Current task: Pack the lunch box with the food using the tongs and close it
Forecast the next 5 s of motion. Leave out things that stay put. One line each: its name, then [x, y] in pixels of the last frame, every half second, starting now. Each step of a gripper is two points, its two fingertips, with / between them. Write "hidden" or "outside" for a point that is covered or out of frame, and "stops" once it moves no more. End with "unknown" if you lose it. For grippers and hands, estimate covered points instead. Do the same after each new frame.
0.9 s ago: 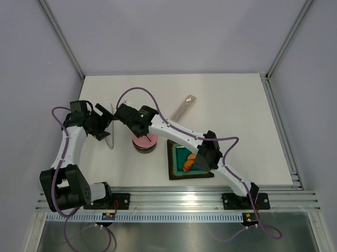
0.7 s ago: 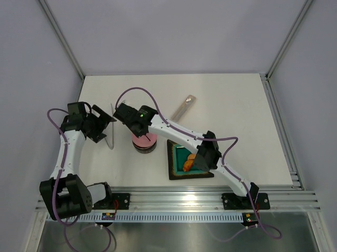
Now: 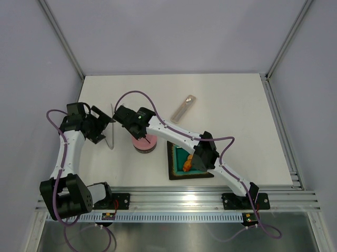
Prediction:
robot's right gripper: [142, 134]/[142, 134] [142, 134]/[142, 134] [140, 137]/[141, 135] [136, 138]/[143, 131] [135, 136]/[144, 129] [137, 140]/[145, 133] [134, 133]/[144, 126] [137, 141]/[147, 134] [135, 133]/[146, 126] [137, 141]/[147, 135] [133, 133]/[144, 126]

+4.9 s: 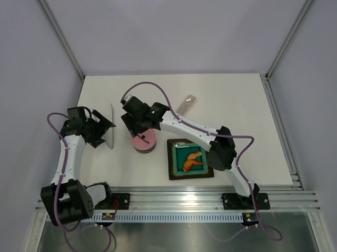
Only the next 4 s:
robot's right gripper: [133, 133]/[144, 126] [136, 138]/[146, 132] [137, 132]/[148, 125] [143, 143]/[153, 136] [138, 136]/[149, 129] [136, 140]/[146, 134] [141, 131]/[153, 124] [185, 127]/[205, 123] [218, 141]/[239, 144]

